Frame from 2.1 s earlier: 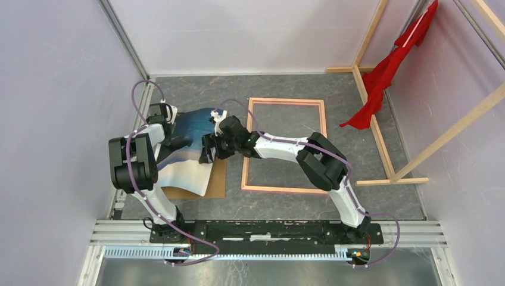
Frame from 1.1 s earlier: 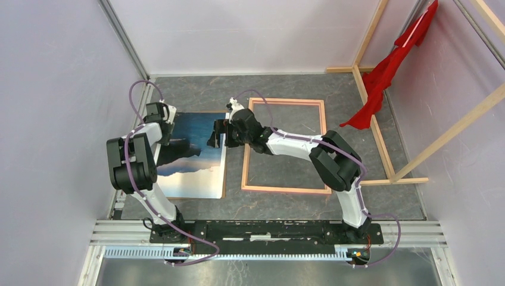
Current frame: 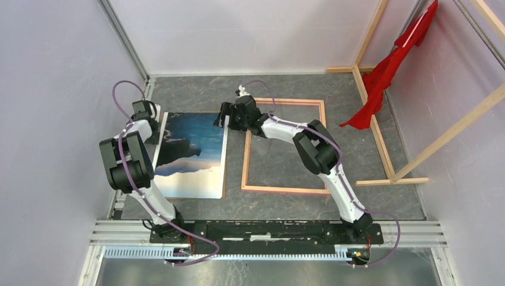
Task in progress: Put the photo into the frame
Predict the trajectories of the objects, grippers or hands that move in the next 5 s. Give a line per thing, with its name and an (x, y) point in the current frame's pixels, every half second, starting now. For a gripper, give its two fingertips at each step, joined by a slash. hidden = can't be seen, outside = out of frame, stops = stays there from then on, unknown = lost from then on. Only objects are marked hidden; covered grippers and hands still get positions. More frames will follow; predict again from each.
landscape photo print: (191, 155) (191, 155) (190, 155) (189, 155) (188, 155) (188, 155) (221, 120) (299, 105) (337, 130) (331, 154) (315, 160)
robot's left gripper: (141, 142)/(151, 143) (144, 143)/(154, 144) (145, 142)/(155, 143) (145, 141)/(155, 142) (146, 141)/(155, 142) (145, 141)/(155, 143) (136, 146)/(156, 147) (139, 147)/(160, 149) stops
robot's right gripper: (215, 123)/(231, 126) (215, 121)/(230, 125) (214, 123)/(227, 127) (210, 122)/(222, 124) (205, 121)/(216, 123) (212, 128)/(213, 128) (232, 99)/(232, 99) (323, 82)/(323, 82) (325, 92)/(325, 92) (294, 134)/(294, 134) (282, 129)/(282, 129)

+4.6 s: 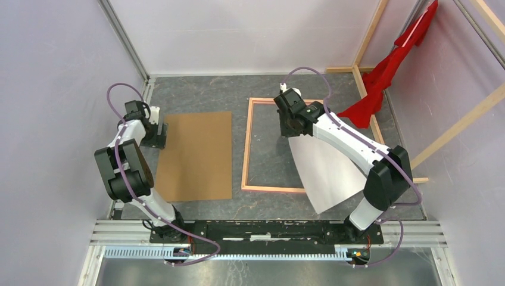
landscape photo print: (326, 160) (311, 160) (301, 155) (295, 149) (295, 148) (293, 148) (291, 147) stops
robot's right gripper: (287, 133)/(287, 133) (282, 127)/(282, 127) (282, 118)/(282, 118) (281, 111)/(281, 111) (279, 112)/(279, 112) (277, 112)/(277, 112) (276, 112)/(276, 112) (278, 110)/(278, 110) (276, 111)/(276, 111) (275, 114)/(275, 114) (262, 110)/(279, 118)

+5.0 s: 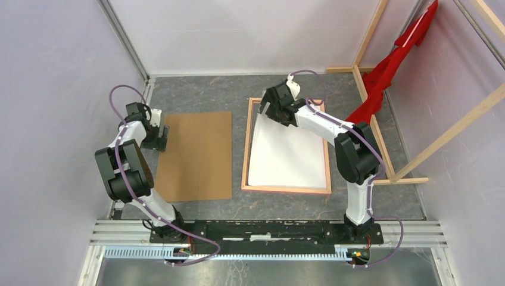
brown backing board: (196, 156) (196, 156) (196, 156) (196, 156) (196, 156) (196, 155) (187, 152) (180, 143) (185, 145) (194, 137) (205, 123)
robot's left gripper: (141, 148)/(161, 151) (141, 149)/(161, 151) (137, 149)/(156, 151) (139, 154)/(154, 155) (149, 151)/(159, 153) (153, 149)/(161, 151) (150, 147)/(157, 149) (159, 146)/(165, 148) (163, 146)/(169, 149) (162, 143)/(173, 147) (164, 137)/(178, 141)
robot's right gripper: (261, 110)/(279, 118) (257, 109)/(275, 116) (217, 140)/(236, 140) (217, 148)/(236, 148) (215, 148)/(233, 149) (213, 148)/(231, 150) (205, 146)/(220, 151) (187, 131)/(189, 136) (195, 141)/(201, 147) (198, 137)/(205, 141) (208, 137)/(209, 138)

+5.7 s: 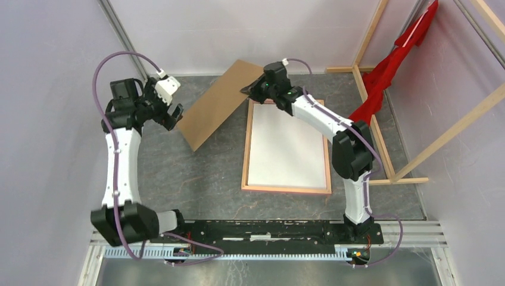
brown backing board: (220, 104) (213, 104) (209, 107) (205, 111) (203, 115) (202, 118) (200, 121) (200, 119) (199, 107) (215, 88) (265, 86)
robot's left gripper: (165, 99)/(182, 116) (173, 134)/(182, 156) (177, 124)/(186, 147) (177, 126)/(177, 126) (172, 114)/(172, 114) (172, 121)/(172, 121) (173, 126)/(173, 126) (173, 126)/(173, 126) (164, 94)/(173, 120) (133, 46)/(163, 68) (137, 56)/(165, 68)
robot's right gripper: (241, 91)/(241, 91) (243, 91)/(243, 91) (243, 91)/(243, 91) (236, 93)/(238, 99) (236, 98)/(248, 95) (235, 123)/(238, 94) (224, 139)/(221, 115) (219, 123)/(218, 115) (217, 117)/(217, 117) (230, 82)/(230, 82) (286, 56)/(286, 56)

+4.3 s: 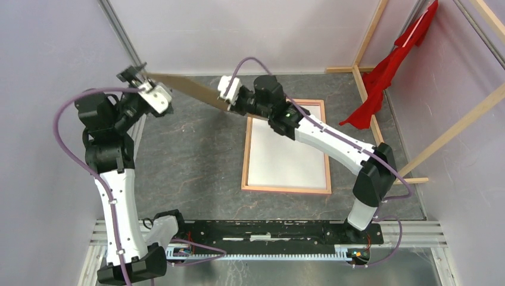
landscape photo print: (287, 146) (287, 146) (287, 146) (287, 146) (287, 146) (287, 146) (287, 146) (287, 146) (287, 146) (280, 147) (261, 151)
brown backing board: (199, 93) (250, 81) (283, 107) (292, 129) (292, 137) (290, 138) (288, 138) (287, 137) (287, 136) (279, 138) (258, 147)
wooden picture frame: (286, 145) (286, 145) (286, 145) (286, 145) (286, 145) (286, 145) (286, 145) (286, 145) (286, 145) (280, 146) (260, 151)
robot's left gripper: (147, 64)/(170, 88) (123, 43)/(157, 57) (177, 102)/(195, 110) (187, 113)/(203, 124) (185, 114)/(203, 126) (185, 115)/(202, 127) (185, 116)/(202, 128) (185, 117)/(202, 129) (187, 118)/(203, 130) (190, 120)/(206, 133) (190, 125)/(206, 137)
robot's right gripper: (223, 96)/(223, 96) (264, 56)/(264, 56) (310, 86)/(310, 86) (323, 107)/(323, 107) (319, 114)/(319, 114) (317, 116)/(317, 116) (315, 116)/(315, 116) (314, 115)/(314, 115) (314, 113)/(314, 113) (308, 117)/(308, 117) (285, 121)/(285, 121)

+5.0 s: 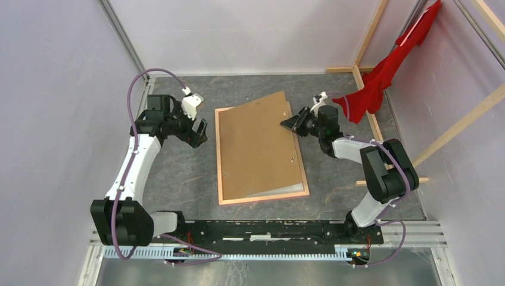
robot's left gripper: (190, 126)/(206, 138) (190, 128)/(206, 140) (196, 142)/(210, 152) (206, 156)/(214, 163) (210, 155)/(216, 161) stops
robot's right gripper: (281, 123)/(283, 124) (279, 125)/(295, 130) (275, 127)/(292, 126) (242, 178)/(248, 174) (230, 180)/(235, 176) (225, 179)/(229, 176) (220, 181)/(224, 178) (219, 180)/(223, 177) (219, 179)/(222, 176) (218, 178)/(221, 176) (222, 171)/(226, 169)

